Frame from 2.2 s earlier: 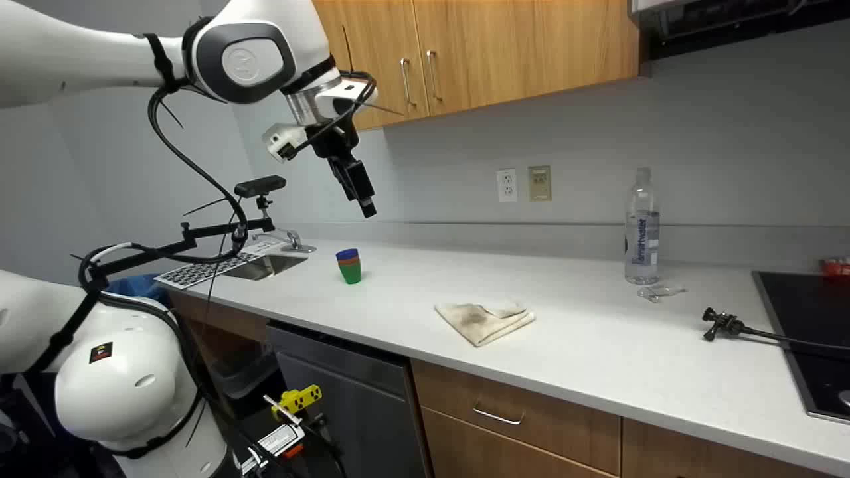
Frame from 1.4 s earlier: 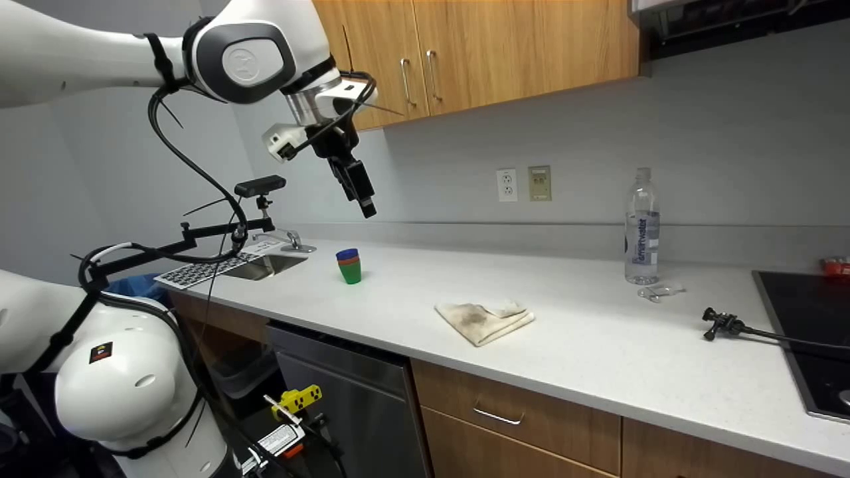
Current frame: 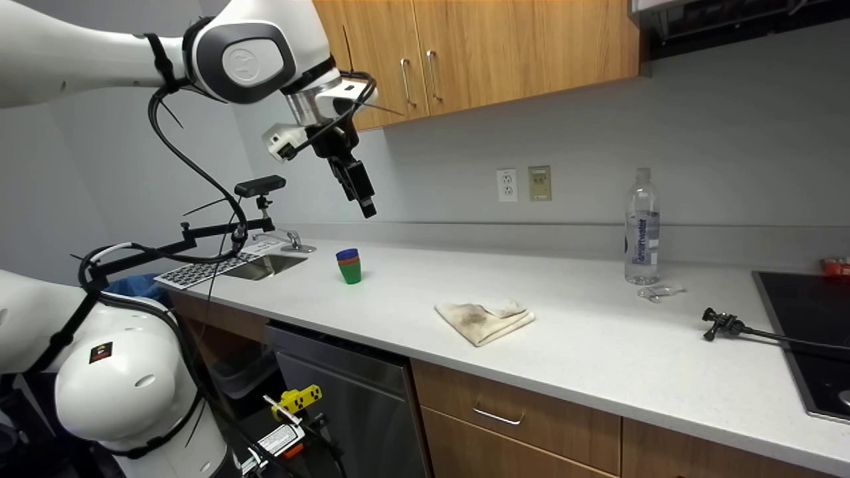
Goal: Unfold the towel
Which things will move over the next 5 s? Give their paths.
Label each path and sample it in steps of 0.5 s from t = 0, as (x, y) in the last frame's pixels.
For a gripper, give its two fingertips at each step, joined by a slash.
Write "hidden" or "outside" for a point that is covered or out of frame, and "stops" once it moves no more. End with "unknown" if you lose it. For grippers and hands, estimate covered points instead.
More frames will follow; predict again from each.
gripper: (371, 215)/(356, 200) (371, 215)/(356, 200) (371, 215)/(356, 200) (371, 215)/(356, 200) (371, 215)/(356, 200) (375, 219)/(359, 204) (380, 224)/(364, 209) (383, 227)/(367, 211) (414, 224)/(396, 210) (448, 229)/(427, 219) (469, 241)/(446, 236)

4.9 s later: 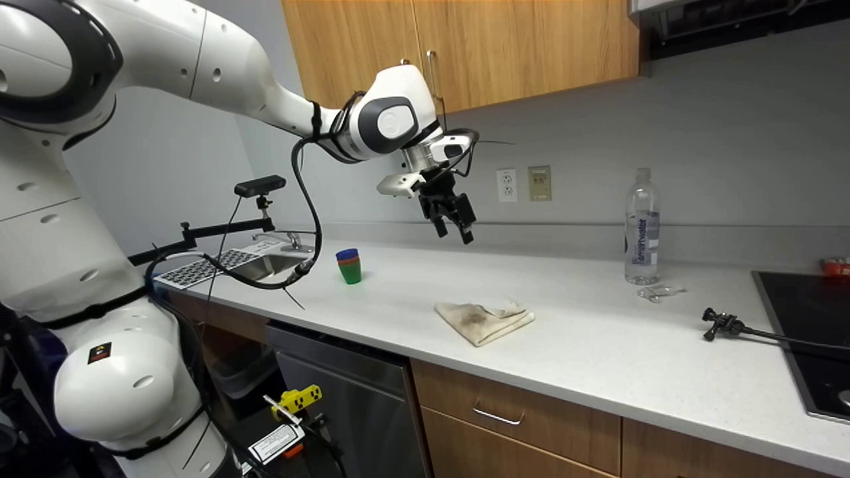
gripper: (469, 241)/(445, 236) (471, 246)/(448, 239) (495, 278)/(470, 272) (515, 284)/(488, 281) (520, 288)/(492, 284) (519, 305)/(491, 300) (527, 304)/(501, 304) (526, 307)/(517, 307) (517, 298)/(516, 298) (483, 289)/(482, 289) (437, 298)/(437, 299)

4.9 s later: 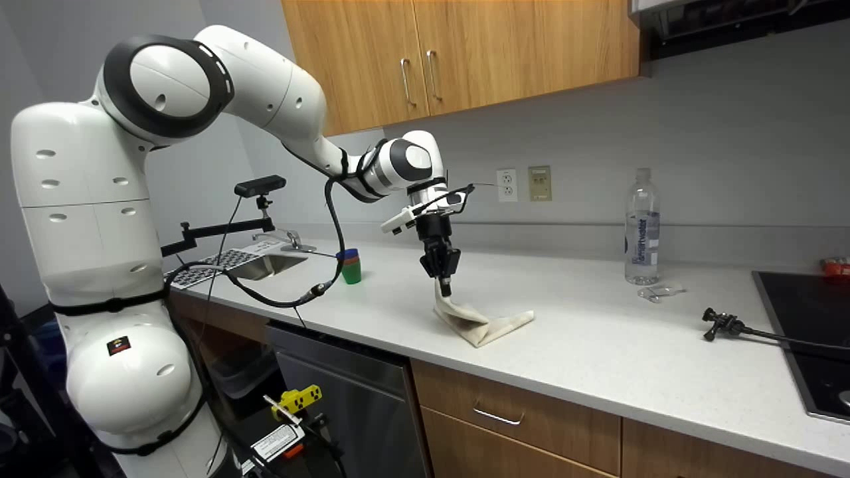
stained cream towel: (474, 321) (469, 326) (464, 330) stops
gripper: (447, 295)/(447, 295) (424, 308)/(423, 308) (430, 308)/(420, 308) (446, 293)/(427, 293) (465, 290)/(458, 289) (478, 309)/(478, 309) (485, 320)/(485, 320) (493, 323)/(492, 323) (506, 315)/(506, 315) (527, 302)/(527, 301) (526, 289)/(526, 289)

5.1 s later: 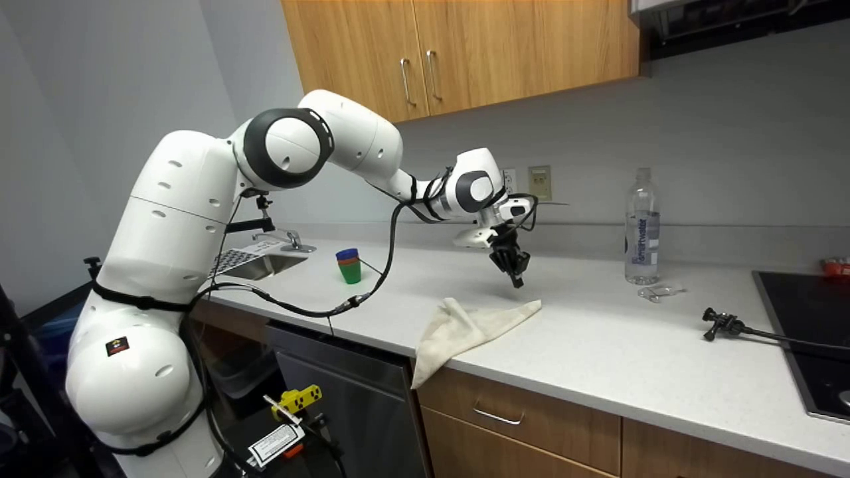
stained cream towel: (462, 332) (462, 332) (462, 332) (471, 328) (482, 322) (493, 317) stops
gripper: (520, 286)/(520, 286) (507, 295)/(507, 295) (501, 318)/(501, 318) (500, 328)/(500, 328) (508, 322)/(508, 322) (528, 310)/(527, 310) (527, 305)/(527, 305) (513, 287)/(513, 287) (492, 289)/(490, 288) (492, 288)/(477, 283) (487, 291)/(470, 281)

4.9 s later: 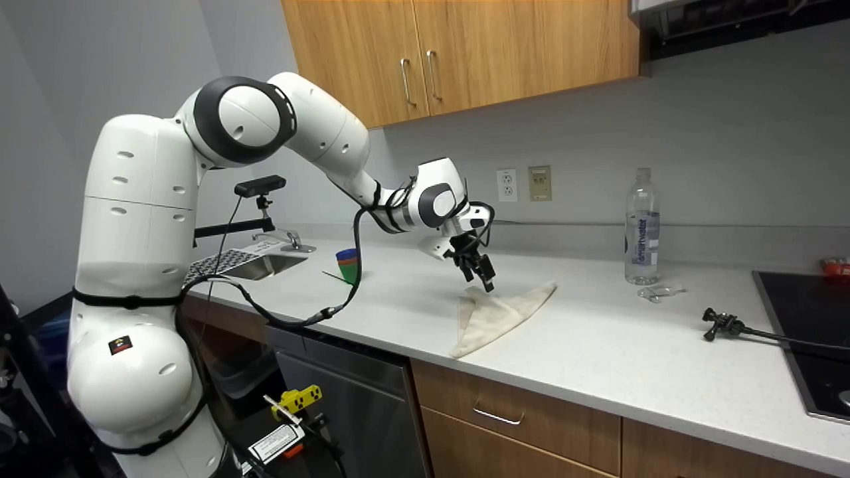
stained cream towel: (497, 315) (497, 315) (497, 315) (497, 314) (498, 314) (503, 316) (510, 320) (520, 323) (530, 324) stops
gripper: (490, 289)/(471, 280) (484, 296)/(469, 285) (492, 299)/(481, 291) (493, 298)/(490, 297) (500, 296)/(500, 296) (536, 288)/(536, 288) (565, 280)/(565, 280) (589, 283)/(583, 286) (593, 277)/(575, 285) (558, 263)/(535, 270) (516, 240)/(489, 244)

